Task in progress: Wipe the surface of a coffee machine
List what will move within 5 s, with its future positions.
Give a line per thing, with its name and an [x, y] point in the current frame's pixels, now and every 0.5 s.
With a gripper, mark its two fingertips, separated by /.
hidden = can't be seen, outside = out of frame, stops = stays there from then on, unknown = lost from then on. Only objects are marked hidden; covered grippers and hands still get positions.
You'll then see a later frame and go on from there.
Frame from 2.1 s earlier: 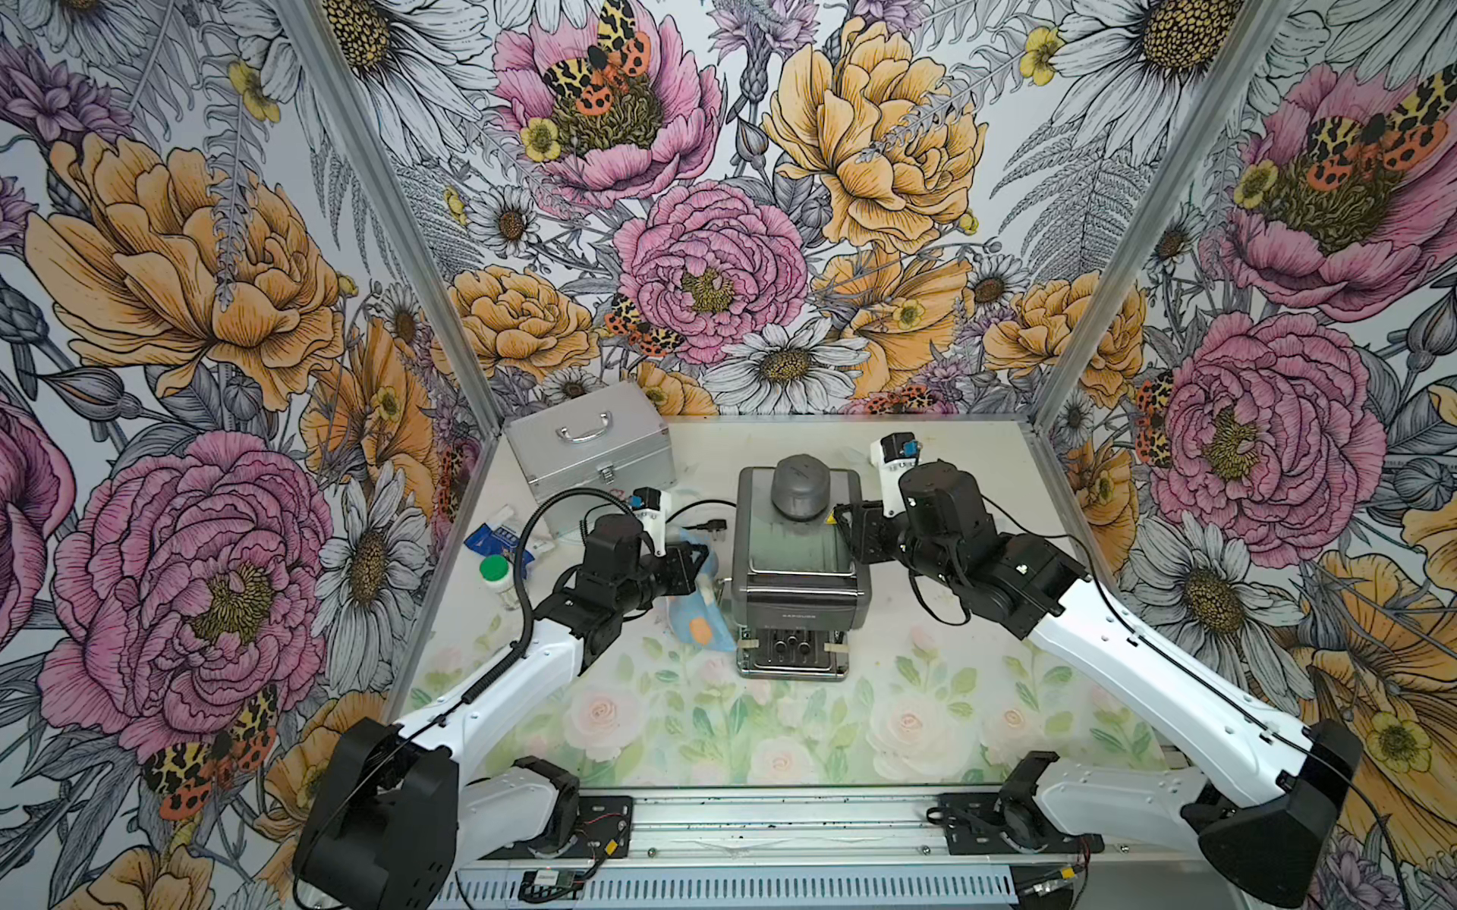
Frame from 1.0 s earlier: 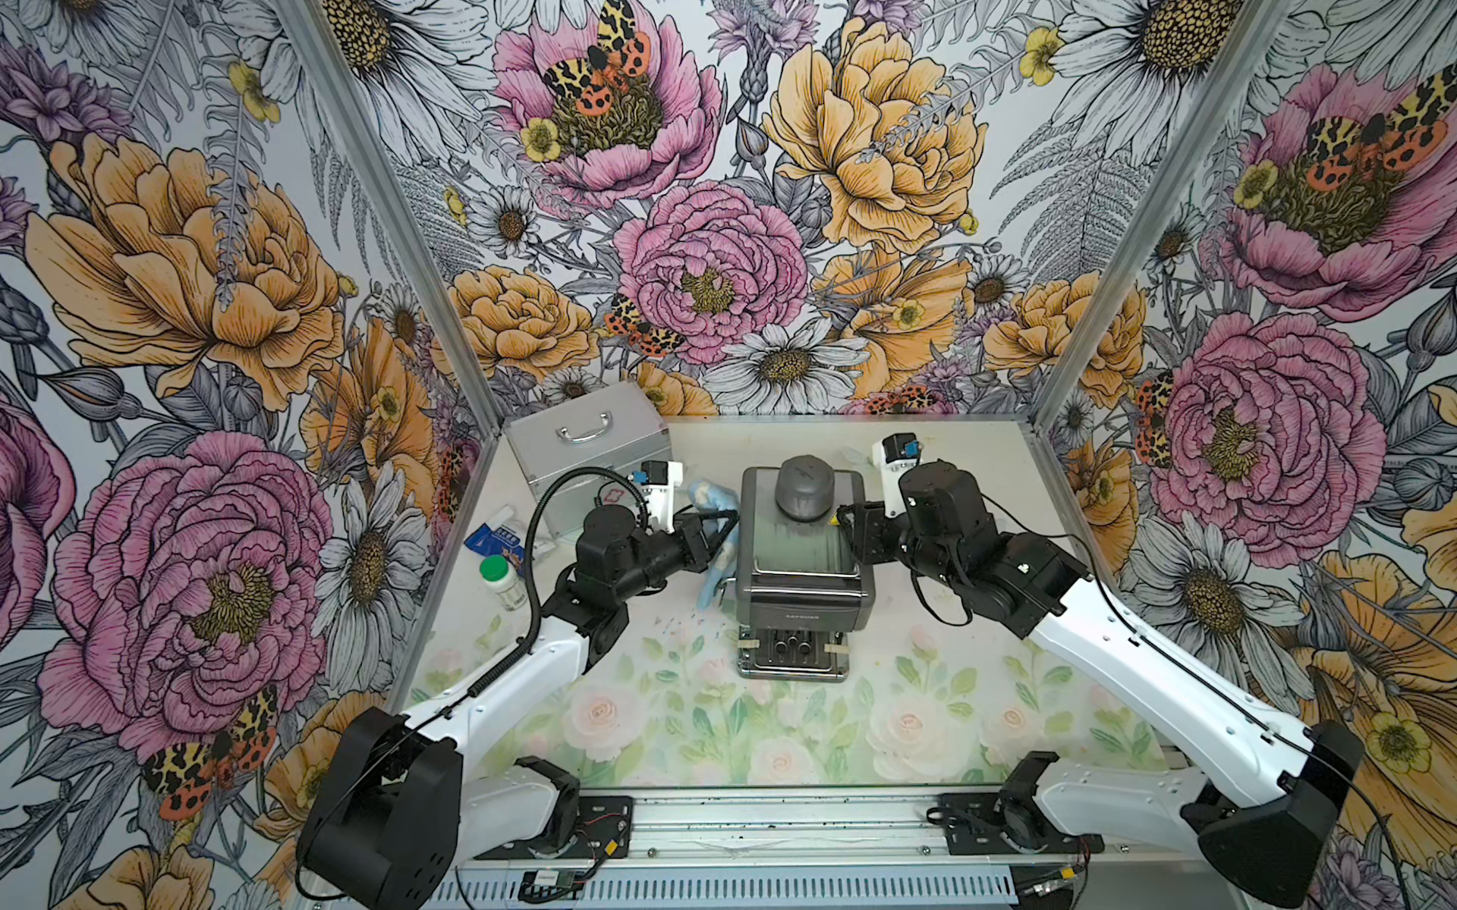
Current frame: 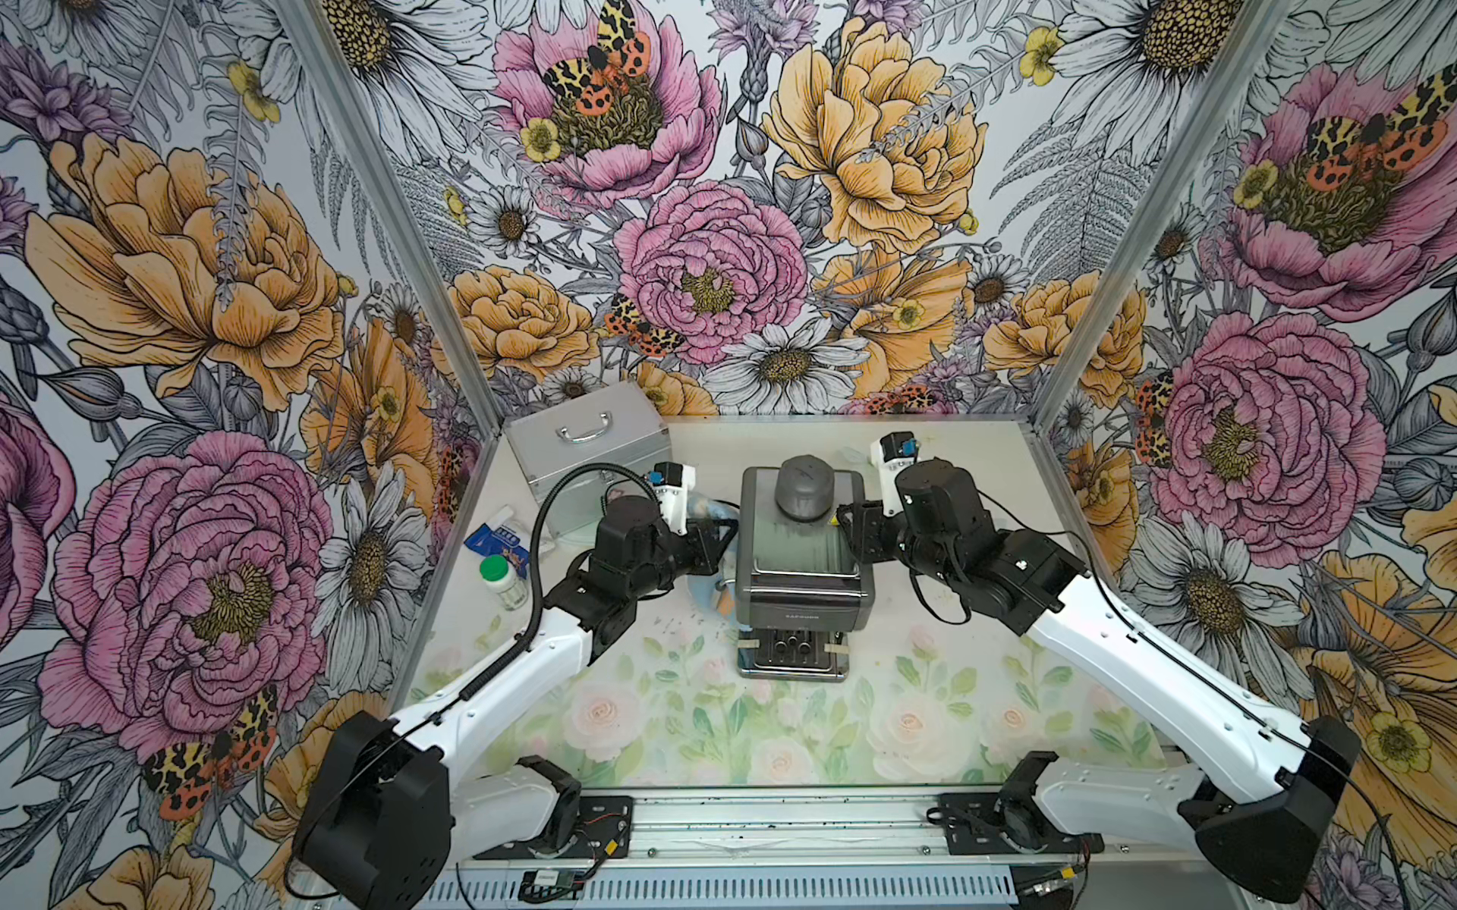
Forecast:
blue patterned cloth: [715, 569] [706, 526] [725, 553] [775, 576] [804, 591] [805, 581] [814, 588] [822, 614] [786, 608] [775, 620] [787, 619]
robot's left gripper: [737, 526]/[739, 526] [708, 513]/[710, 514] [732, 513]/[734, 514] [786, 532]/[788, 534] [820, 554]/[823, 556] [817, 556]/[819, 558] [822, 555]/[825, 557] [774, 562]/[808, 587] [737, 512]/[768, 518] [757, 525]/[787, 533] [744, 522]/[781, 531]
robot's right gripper: [834, 516]/[863, 513] [829, 516]/[858, 511] [838, 530]/[869, 525] [835, 582]/[863, 564] [788, 607]/[807, 581] [792, 597]/[809, 578] [808, 584]/[811, 581] [818, 605]/[820, 603] [767, 667]/[770, 664] [747, 640]/[750, 638] [781, 625]/[784, 624]

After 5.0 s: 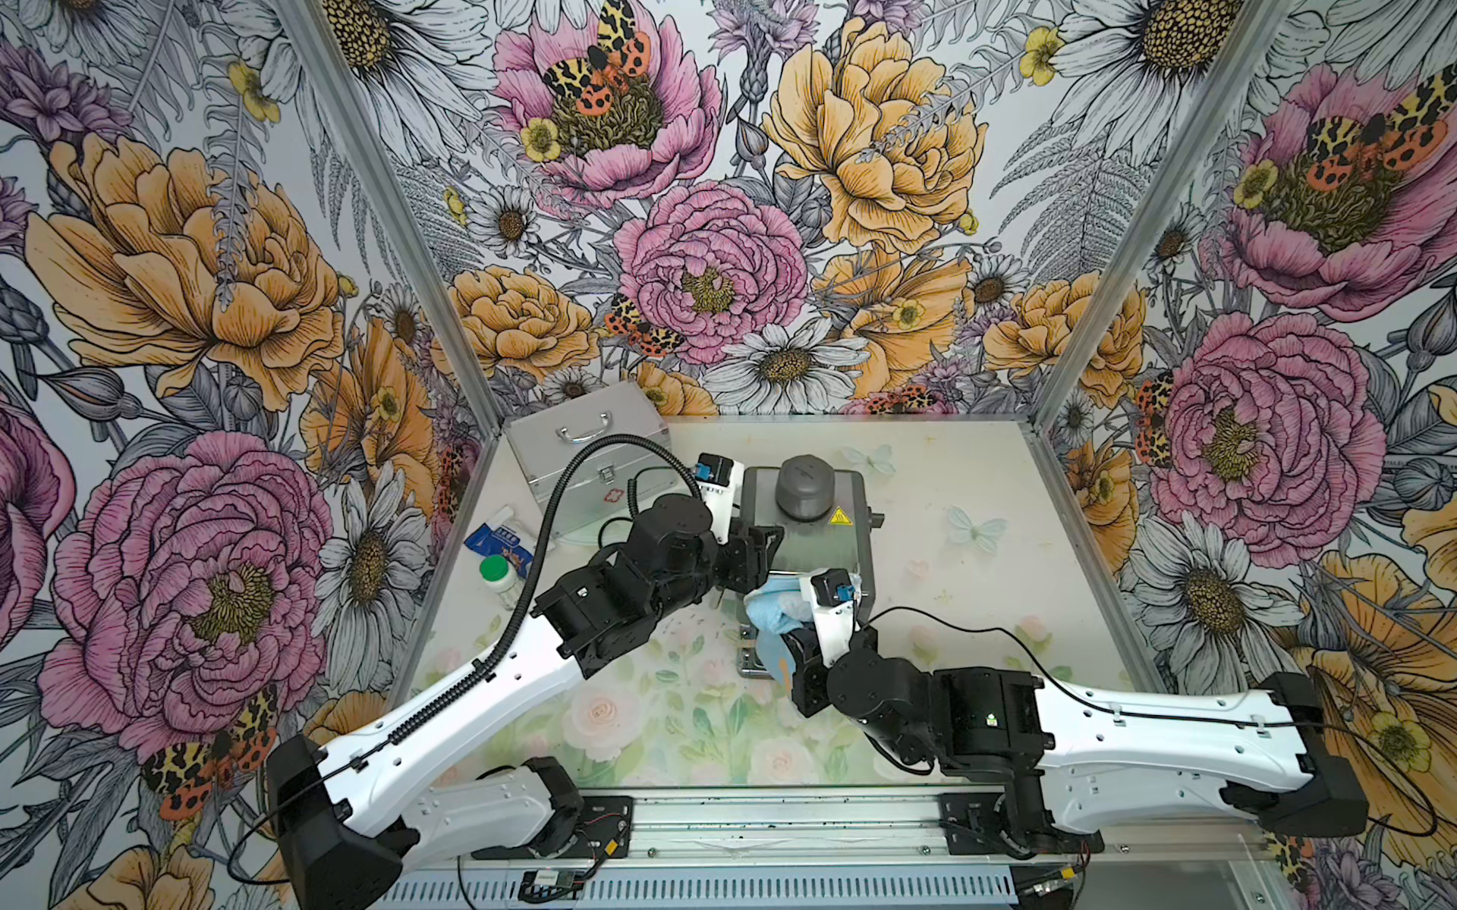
blue patterned cloth: [788, 619] [808, 619] [786, 620] [805, 623] [845, 620] [804, 626] [789, 626] [792, 629] [794, 632] [820, 631] [843, 630]
robot's right gripper: [783, 626]/[786, 624] [823, 636]/[826, 635] [772, 638]/[775, 636] [777, 634]/[780, 632] [846, 626]/[850, 624] [778, 638]/[782, 637] [775, 633]/[778, 631] [846, 637]/[850, 636] [774, 642]/[777, 641] [819, 639]/[822, 637] [816, 643]/[819, 641]

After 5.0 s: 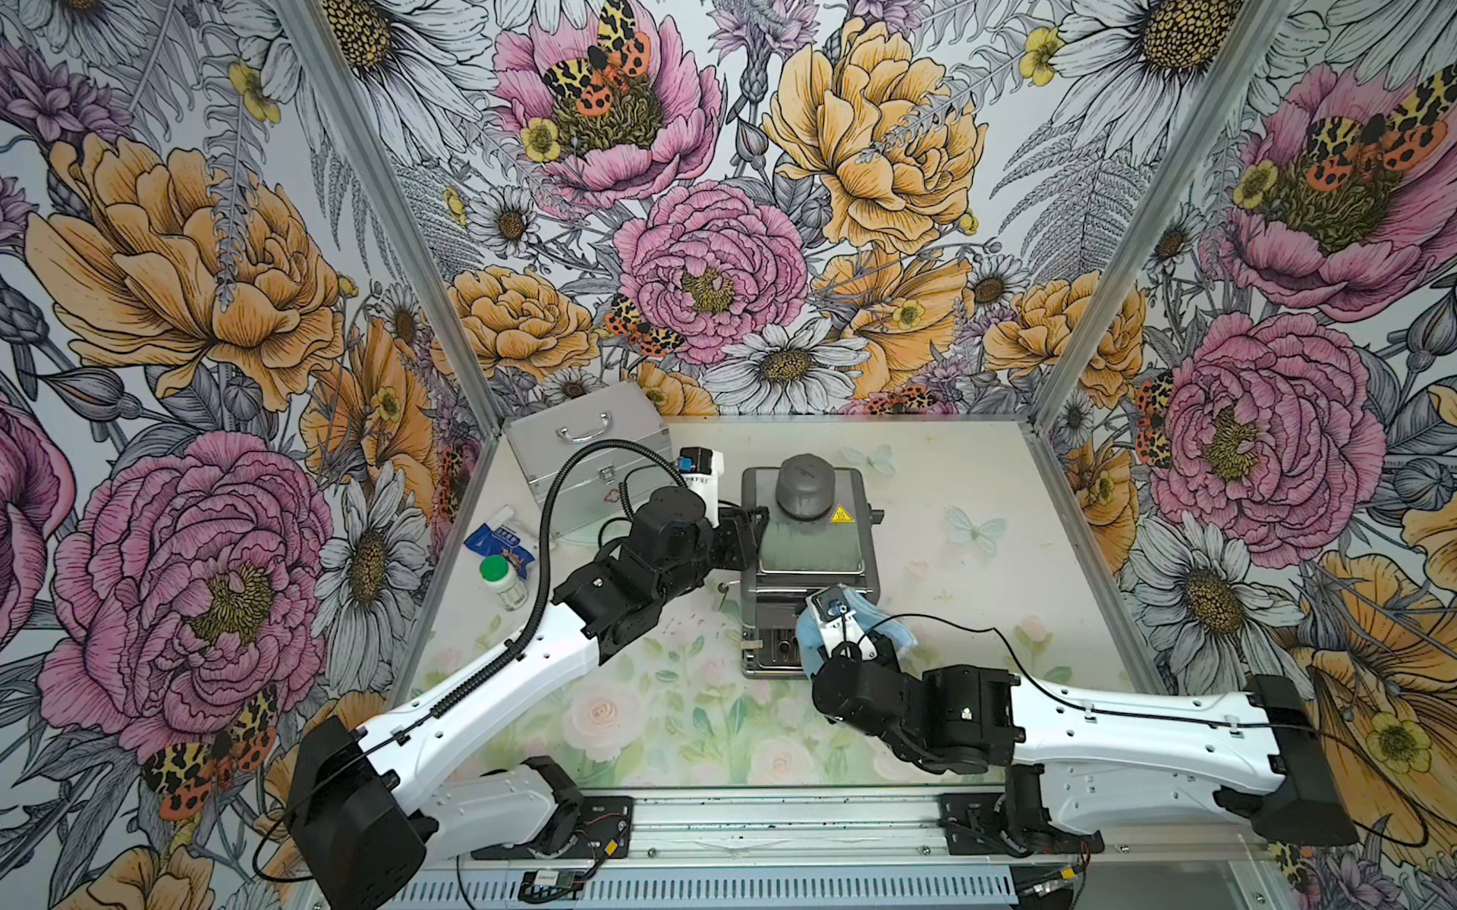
blue patterned cloth: [847, 630] [790, 626] [854, 637] [884, 653] [873, 691] [851, 715] [809, 752] [789, 762] [779, 728] [767, 726] [759, 713]
robot's left gripper: [740, 514]/[768, 515] [741, 514]/[768, 515] [741, 514]/[768, 516] [741, 514]/[768, 516] [731, 526]/[760, 528] [708, 657]/[736, 675] [753, 693]/[794, 734] [741, 684]/[785, 731] [709, 655]/[750, 668] [732, 675]/[772, 677] [763, 672]/[780, 673]
robot's right gripper: [820, 643]/[823, 641] [760, 640]/[762, 638] [829, 638]/[832, 637] [862, 653]/[865, 652] [879, 680]/[881, 678] [859, 703]/[861, 701] [795, 730]/[797, 727] [776, 750]/[777, 746] [778, 717]/[779, 713] [758, 707]/[759, 703] [748, 708]/[750, 704]

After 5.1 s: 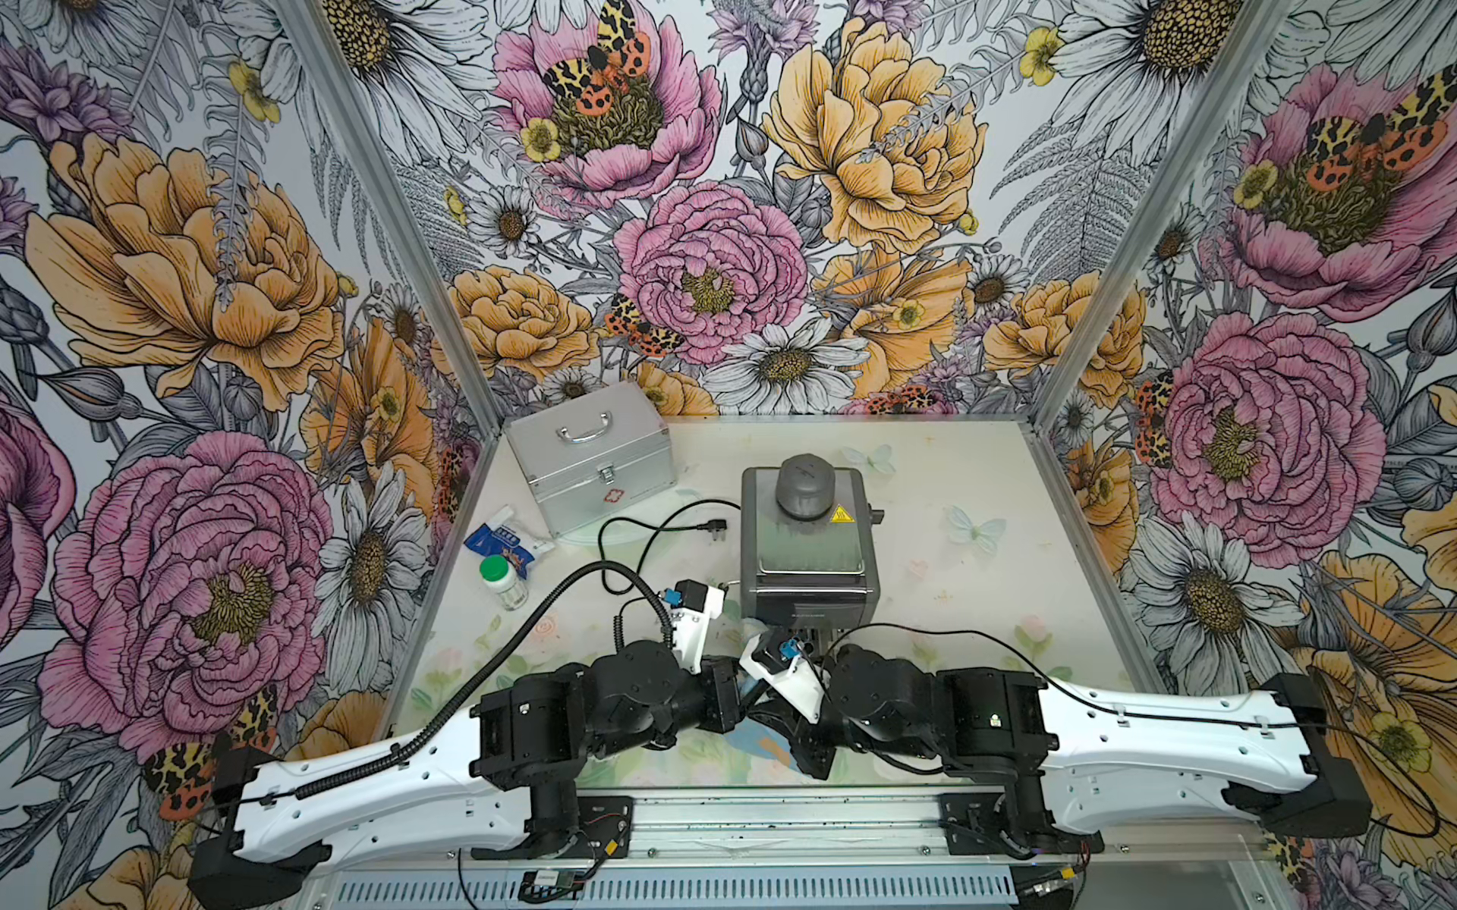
blue patterned cloth: [758, 710] [767, 708] [744, 691] [722, 674] [752, 667] [789, 677] [797, 680] [800, 686] [818, 688] [824, 686] [803, 688]
robot's left gripper: [768, 673]/[777, 673] [759, 674]/[761, 675] [712, 686]/[714, 686] [708, 651]/[711, 651] [752, 627]/[755, 627] [785, 644]/[787, 644] [794, 663]/[796, 663] [776, 667]/[778, 667] [818, 675]/[820, 674] [802, 675]/[804, 675] [784, 659]/[786, 659]
robot's right gripper: [748, 707]/[750, 703] [758, 707]/[770, 684] [848, 614]/[870, 598] [819, 519]/[861, 498] [795, 483]/[832, 466] [792, 478]/[826, 464] [797, 482]/[829, 468] stops

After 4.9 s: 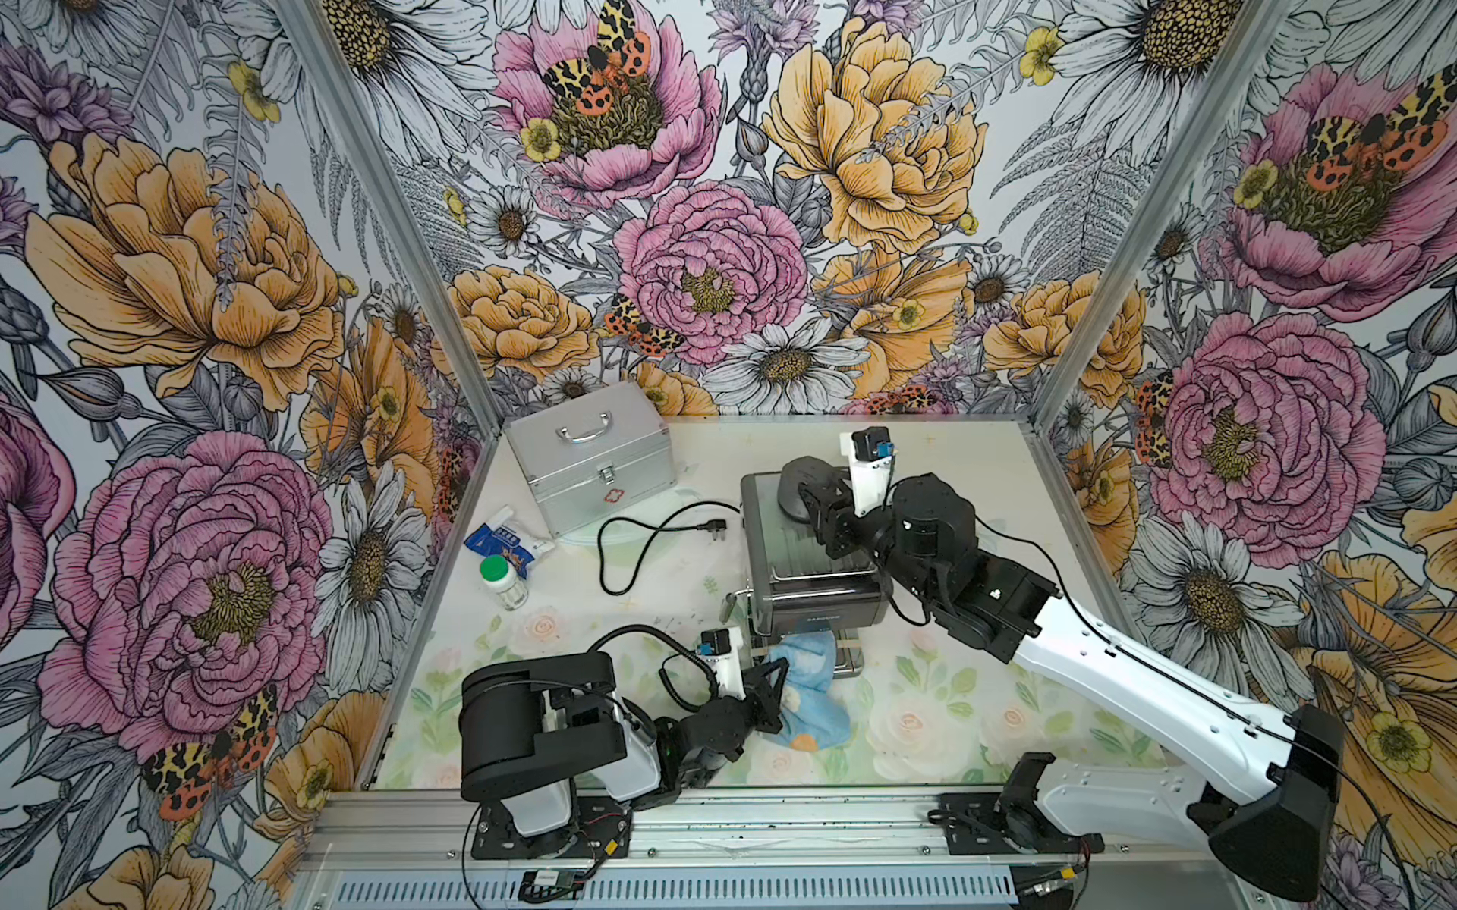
robot's left gripper: [784, 661]/[786, 662] [779, 630]/[781, 631] [771, 611]/[772, 611] [768, 606]/[770, 607] [792, 615]/[795, 615] [805, 627]/[807, 628] [831, 649]/[833, 649] [751, 639]/[753, 639] [799, 655]/[801, 655] stops
robot's right gripper: [798, 489]/[830, 478] [798, 490]/[829, 478] [796, 490]/[827, 479] [795, 489]/[825, 479] [795, 489]/[825, 478] [798, 487]/[828, 477] [798, 488]/[829, 479] [798, 488]/[828, 479] [798, 489]/[829, 479] [798, 496]/[827, 486] [816, 530]/[846, 517]

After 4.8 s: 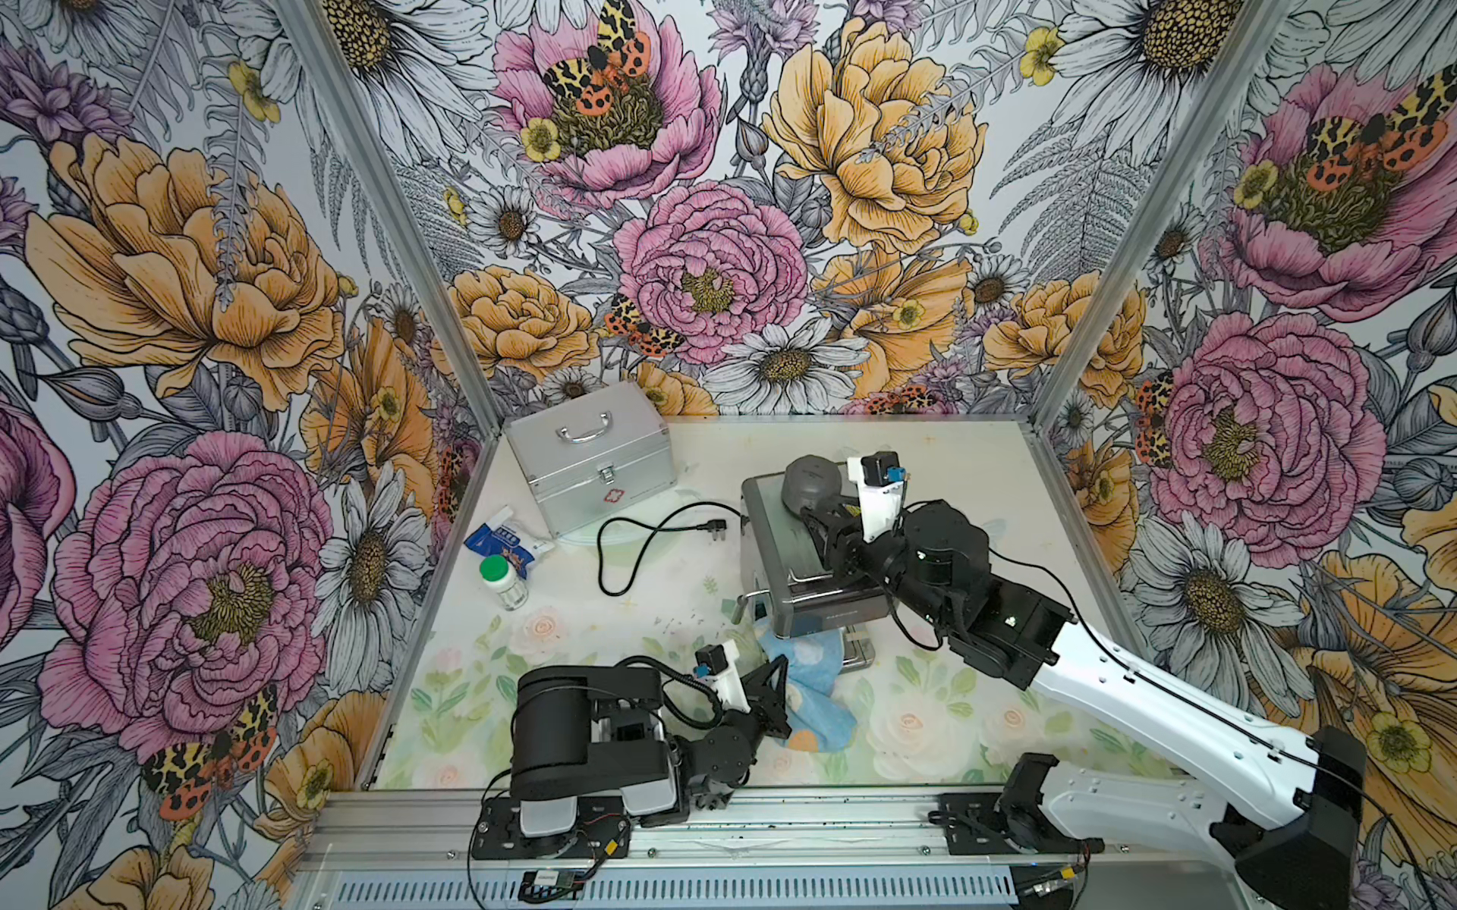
blue patterned cloth: [808, 685] [772, 681] [740, 663] [740, 597] [747, 586] [742, 581] [744, 583] [749, 587] [834, 580] [910, 591] [941, 614]
robot's left gripper: [783, 659]/[785, 659] [752, 653]/[754, 653] [712, 588]/[715, 589] [748, 549]/[751, 550] [747, 545]/[749, 546] [759, 553]/[762, 554] [768, 551]/[771, 553] [765, 552]/[783, 560] [724, 511]/[767, 521] [742, 511]/[782, 511] [739, 519]/[777, 518]
robot's right gripper: [802, 513]/[831, 501] [820, 536]/[850, 523] [814, 574]/[841, 550] [766, 624]/[788, 583] [734, 608]/[760, 562] [750, 589]/[783, 543] [744, 589]/[756, 567] [768, 584]/[771, 579] [871, 566]/[875, 563] [978, 566]/[984, 565] [967, 621]/[972, 621]

